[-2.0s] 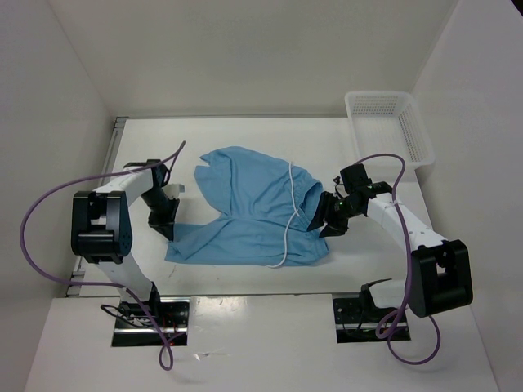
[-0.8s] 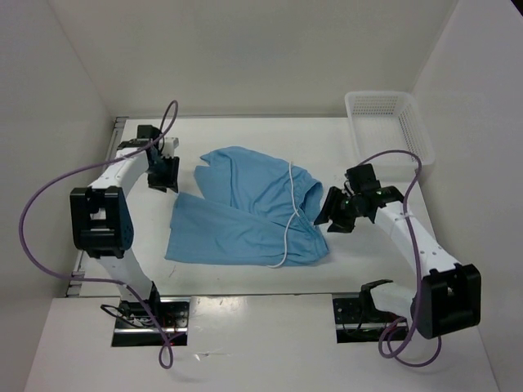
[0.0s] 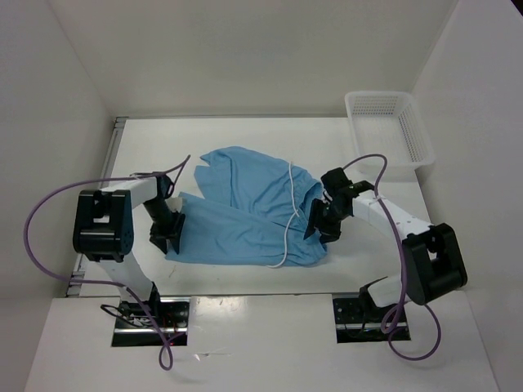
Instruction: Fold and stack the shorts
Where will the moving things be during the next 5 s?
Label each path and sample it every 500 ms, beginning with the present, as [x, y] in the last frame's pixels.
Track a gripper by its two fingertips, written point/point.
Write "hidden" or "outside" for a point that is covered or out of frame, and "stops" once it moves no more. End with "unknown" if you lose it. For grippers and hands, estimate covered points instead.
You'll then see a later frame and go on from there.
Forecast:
robot's left gripper: [167, 253]/[178, 253] [177, 253]/[177, 253] [154, 237]/[166, 238] [192, 161]/[203, 162] [223, 164]/[232, 166] [220, 169]/[228, 171] [225, 175]/[225, 175] [220, 171]/[223, 172] [221, 174]/[221, 174] [181, 194]/[181, 194] [162, 201]/[176, 204]
robot's right gripper: [305, 238]/[317, 242] [313, 246]/[313, 246] [306, 243]/[324, 246] [309, 177]/[315, 180] [317, 176]/[327, 181] [318, 176]/[328, 182] [314, 183]/[327, 189] [309, 189]/[322, 195] [313, 194]/[315, 195] [312, 189]/[312, 189] [309, 185]/[309, 185]

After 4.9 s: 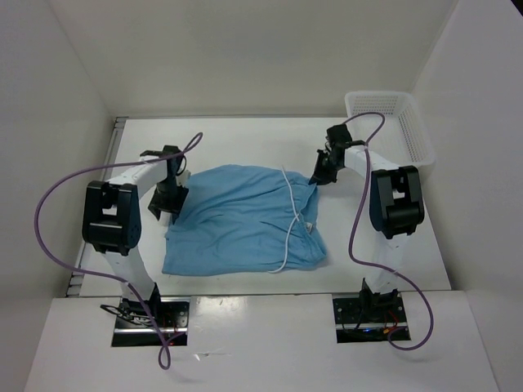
blue shorts with white drawstring: [243, 221] [243, 221] [243, 221] [239, 212] [234, 227] [234, 226] [234, 224] [241, 198] [247, 218] [248, 226] [246, 222]
robot's left gripper: [160, 219]/[173, 222] [188, 169]/[201, 171] [202, 179]/[202, 179] [178, 139]/[178, 139] [176, 210]/[185, 212] [179, 181]/[189, 182] [187, 188]/[187, 188] [168, 112]/[168, 112] [169, 188]/[169, 188] [168, 214]/[168, 214] [173, 194]/[173, 194]
robot's right gripper: [310, 184]/[311, 184] [307, 185]/[308, 185] [307, 183]/[308, 183] [305, 160]/[305, 160] [296, 188]/[297, 188] [297, 187]/[297, 187] [298, 186]/[298, 186] [305, 142]/[305, 142] [313, 170]/[313, 170] [312, 181]/[313, 181] [306, 164]/[307, 164]

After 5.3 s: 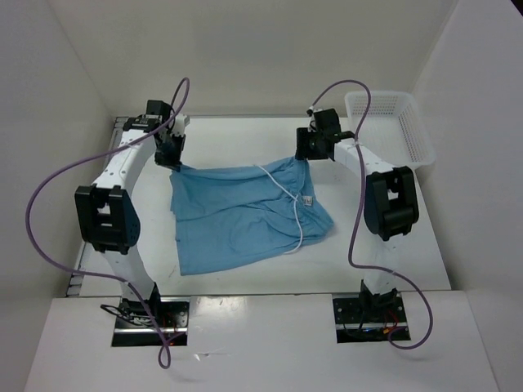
blue shorts with white drawstring: [244, 214] [244, 215] [244, 214] [244, 214] [244, 214] [244, 214] [244, 212] [246, 219] [249, 231] [251, 234] [254, 234]
robot's left gripper: [180, 170]/[180, 170] [184, 174]/[184, 174] [185, 174]/[185, 174] [185, 174]/[185, 174] [186, 174]/[186, 174] [186, 175]/[186, 175] [186, 173]/[186, 173] [177, 168]/[177, 168] [176, 241]/[176, 241] [179, 248]/[179, 248] [173, 243]/[182, 246]
robot's right gripper: [297, 156]/[311, 156] [295, 152]/[295, 152] [307, 206]/[307, 206] [307, 202]/[307, 202] [284, 132]/[301, 136] [286, 153]/[304, 157] [300, 162]/[300, 162] [304, 163]/[305, 163] [312, 208]/[313, 209] [317, 209]/[320, 210] [327, 198]/[328, 198]

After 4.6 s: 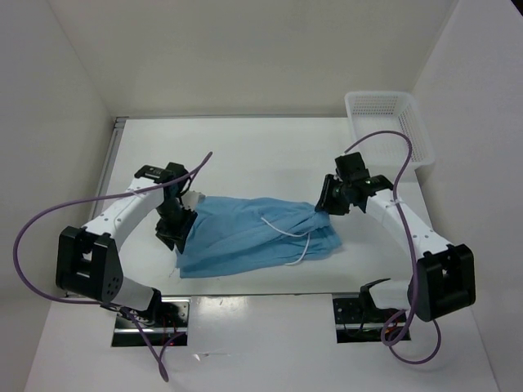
blue shorts with white drawstring: [252, 234] [255, 234] [257, 234] [257, 234] [257, 234] [254, 234] [255, 236] [255, 236] [254, 234] [251, 206] [249, 188]
robot's left gripper: [174, 249]/[182, 252] [176, 237]/[186, 240] [186, 256]/[198, 261] [195, 252]/[204, 256] [200, 256]/[200, 256] [176, 249]/[176, 249] [172, 253]/[180, 257] [189, 212]/[198, 215] [190, 213]/[199, 216] [189, 186]/[198, 188] [190, 167]/[201, 169]
robot's right gripper: [317, 209]/[323, 211] [324, 199]/[326, 199] [322, 228]/[344, 234] [309, 237]/[329, 248] [314, 242]/[314, 242] [329, 239]/[329, 239] [326, 247]/[343, 250] [309, 220]/[309, 220] [321, 225]/[321, 225] [310, 191]/[310, 191] [305, 169]/[308, 170]

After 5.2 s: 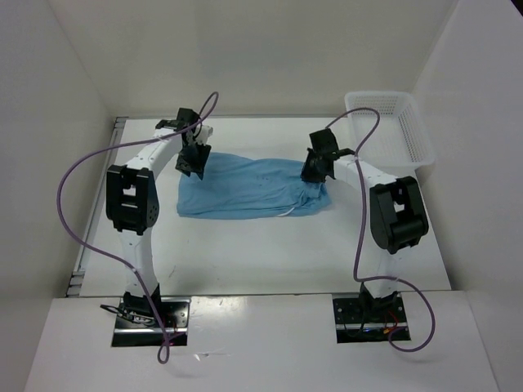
robot's left gripper: [191, 176]/[202, 178] [189, 198]/[200, 200] [187, 198]/[198, 199] [187, 198]/[198, 200] [187, 215]/[199, 217] stops
robot's right gripper: [303, 179]/[303, 179] [307, 202]/[307, 202] [323, 194]/[323, 194] [290, 166]/[290, 166] [311, 208]/[311, 208] [325, 209]/[326, 210] [314, 191]/[331, 210] [319, 197]/[329, 212] [321, 198]/[323, 201] [322, 187]/[334, 206] [325, 186]/[330, 196]

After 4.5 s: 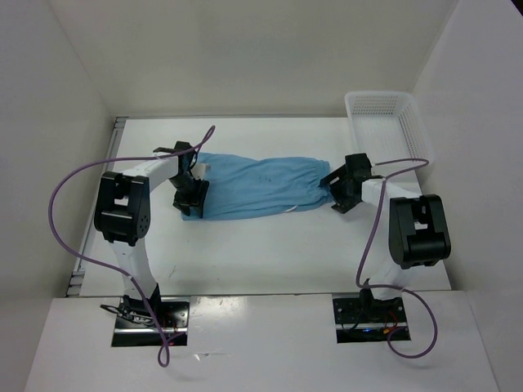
blue shorts with white drawstring: [252, 186] [252, 187] [254, 187] [261, 188] [264, 189] [255, 194] [247, 198] [247, 197] [247, 197] [244, 197] [240, 198]
robot's left gripper: [190, 215]/[202, 216] [190, 216]/[202, 217] [190, 214]/[202, 215] [194, 189]/[207, 190] [200, 195]/[213, 196] [211, 194]/[222, 195] [204, 192]/[215, 192] [198, 173]/[212, 175] [221, 192]/[235, 197] [222, 194]/[222, 194] [203, 210]/[213, 213]
robot's right gripper: [321, 187]/[333, 205] [324, 185]/[331, 197] [327, 190]/[328, 191] [337, 177]/[338, 179] [317, 146]/[319, 146] [242, 180]/[244, 180] [211, 196]/[226, 187] [228, 180]/[247, 174] [280, 198]/[299, 203] [274, 209]/[289, 214] [274, 209]/[291, 214]

